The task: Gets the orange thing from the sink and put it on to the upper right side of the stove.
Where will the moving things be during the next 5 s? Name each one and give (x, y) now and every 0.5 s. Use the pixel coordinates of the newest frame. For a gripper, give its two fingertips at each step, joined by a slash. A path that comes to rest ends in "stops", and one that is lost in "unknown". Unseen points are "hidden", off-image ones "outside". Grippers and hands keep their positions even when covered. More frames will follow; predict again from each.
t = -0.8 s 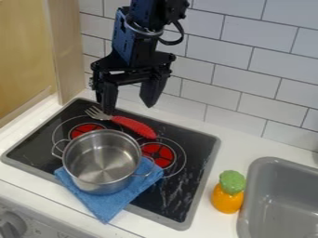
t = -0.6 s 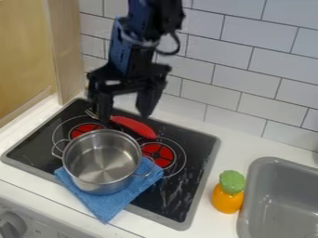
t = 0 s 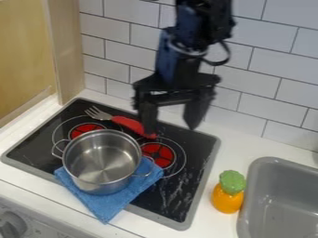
orange toy with green top: (229, 192) (229, 192) (229, 192) (229, 192) (230, 193) (235, 187) (222, 156) (204, 123) (196, 121) (191, 129) (190, 131)
black robot gripper: (149, 136)/(192, 129) (179, 157)/(225, 154) (194, 175)/(239, 175) (209, 194)/(252, 196) (213, 198)/(249, 201) (218, 191)/(251, 194) (206, 161)/(239, 162) (189, 130)/(219, 129) (182, 128)/(210, 127) (175, 137)/(205, 132) (173, 136)/(205, 131)

